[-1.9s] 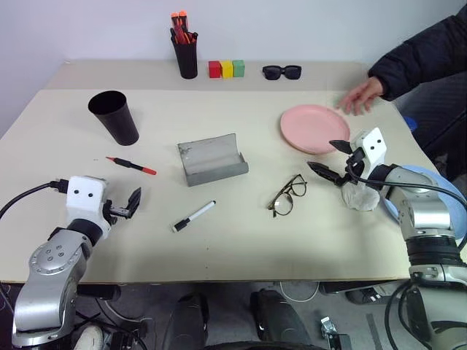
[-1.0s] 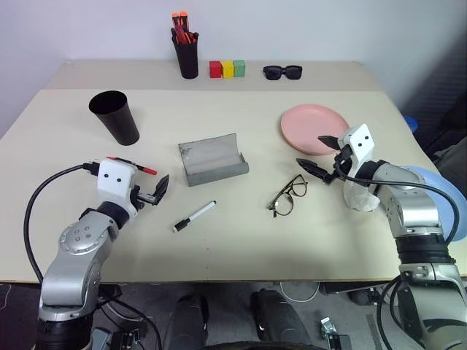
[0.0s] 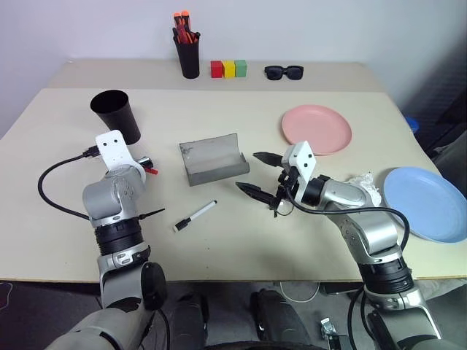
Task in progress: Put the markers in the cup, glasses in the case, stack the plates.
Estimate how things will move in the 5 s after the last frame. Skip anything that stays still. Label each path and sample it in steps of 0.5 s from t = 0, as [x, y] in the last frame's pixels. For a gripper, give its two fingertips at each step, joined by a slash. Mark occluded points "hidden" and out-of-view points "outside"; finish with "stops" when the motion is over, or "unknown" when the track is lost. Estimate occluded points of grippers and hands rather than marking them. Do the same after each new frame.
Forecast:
red and black pen: [132, 166] hidden [77, 47] [90, 65] hidden hidden [109, 114] [109, 114] hidden hidden hidden
white marker with black cap: [195, 216] [195, 216] [195, 216] [195, 216] [195, 216] [195, 216] [195, 216] [194, 215] [164, 133] [88, 72] [104, 79]
left gripper: [112, 164]/[142, 159] [118, 169]/[134, 164] [90, 91]/[98, 89] [91, 76]/[96, 75] [84, 85]/[118, 83] [97, 96]/[139, 98] [162, 176]/[189, 196] [191, 205]/[200, 215] [161, 130]/[167, 133] [87, 79]/[93, 78] [103, 89]/[109, 88]
right gripper: [236, 182]/[252, 154] [227, 196]/[244, 166] [207, 166]/[230, 140] [196, 157]/[221, 133] [194, 157]/[220, 133] [218, 177]/[237, 147] [239, 201]/[250, 167] [244, 217]/[252, 181] [228, 197]/[243, 163] [193, 168]/[216, 142] [200, 168]/[223, 144]

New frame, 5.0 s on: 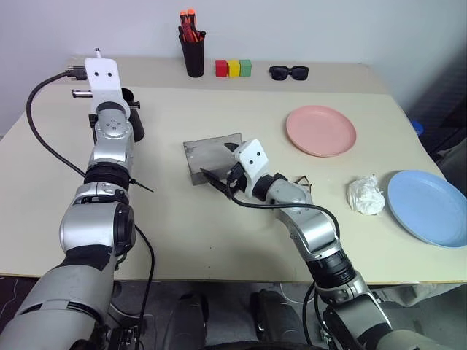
white marker with black cap: [104, 79] [116, 96] [128, 113] [130, 117] stops
gray glasses case: [213, 160] [215, 160] [217, 160] [217, 164] [216, 171] [217, 175] [217, 176] [216, 179] [214, 182] stops
left gripper: [103, 89]/[109, 88] [151, 120]/[161, 132] [200, 151]/[214, 175] [211, 169]/[220, 190] [209, 181]/[214, 193] [209, 187]/[213, 195] [210, 179]/[213, 206] [197, 193]/[206, 222] [196, 203]/[206, 230] [188, 190]/[199, 219] [182, 198]/[193, 228]
right gripper: [200, 168]/[223, 144] [231, 180]/[250, 153] [262, 192]/[278, 162] [268, 198]/[284, 167] [266, 201]/[281, 170] [271, 199]/[285, 166] [281, 198]/[290, 164] [289, 199]/[287, 168] [294, 198]/[285, 170] [302, 197]/[292, 169] [298, 191]/[291, 170]

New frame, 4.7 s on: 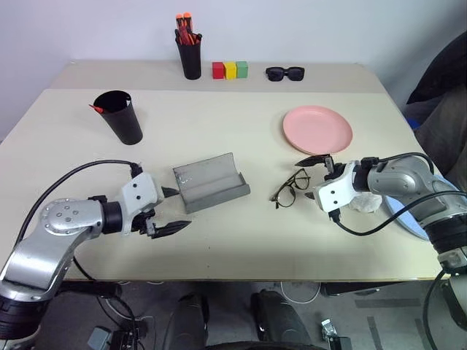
round-framed eyeglasses: [291, 188] [288, 187] [285, 185] [271, 178] [209, 165] [209, 176] [209, 187] stops
left gripper: [180, 192]/[192, 222] [183, 203]/[194, 232] [184, 212]/[196, 240] [177, 213]/[190, 241] [148, 215]/[165, 238] [149, 211]/[166, 233] [150, 206]/[167, 228] [151, 195]/[170, 217] [144, 198]/[163, 218] [161, 181]/[176, 196] [182, 160]/[191, 169]
right gripper: [304, 194]/[295, 165] [294, 189]/[289, 173] [285, 183]/[284, 179] [272, 174]/[271, 170] [214, 158]/[213, 155] [214, 171]/[213, 167] [215, 184]/[214, 179] [216, 184]/[214, 161] [221, 186]/[221, 165] [237, 192]/[240, 171] [256, 201]/[262, 182]

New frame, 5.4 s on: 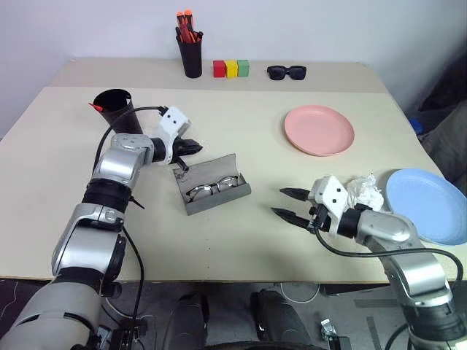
gray glasses case: [212, 184] [212, 198] [208, 212] stops
pink plate: [318, 131] [318, 131] [318, 131] [318, 131] [364, 145] [421, 164] [441, 188] [435, 197] [431, 203] stops
crumpled white tissue: [363, 194] [363, 194] [363, 194] hidden hidden [363, 194] [363, 194] [364, 194] [368, 195] [391, 189] [418, 195]
left gripper: [198, 143]/[203, 147] [212, 169]/[214, 174] [205, 195]/[207, 201] [211, 176]/[215, 182] [226, 185]/[229, 191] [243, 194]/[245, 199] [248, 197]/[251, 203] [247, 197]/[250, 203] [247, 195]/[249, 201] [245, 191]/[247, 196] [242, 188]/[244, 193]
right gripper: [271, 208]/[279, 190] [270, 198]/[281, 182] [268, 176]/[279, 162] [301, 151]/[306, 142] [343, 169]/[347, 162] [397, 194]/[400, 186] [406, 213]/[412, 204] [377, 206]/[392, 194] [360, 199]/[373, 190] [386, 196]/[399, 186] [389, 199]/[413, 183]

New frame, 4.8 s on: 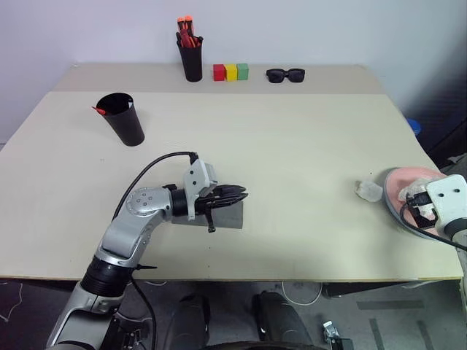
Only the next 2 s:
small white tissue wad: [369, 191] [369, 191] [384, 192] [399, 193] [410, 192]
left gripper: [246, 189]/[248, 194] [235, 186]/[237, 191] [234, 186]/[236, 192] stops
right gripper: [406, 201]/[428, 185] [363, 195]/[392, 179] [378, 195]/[400, 183] [394, 195]/[409, 186] [400, 196]/[422, 183]

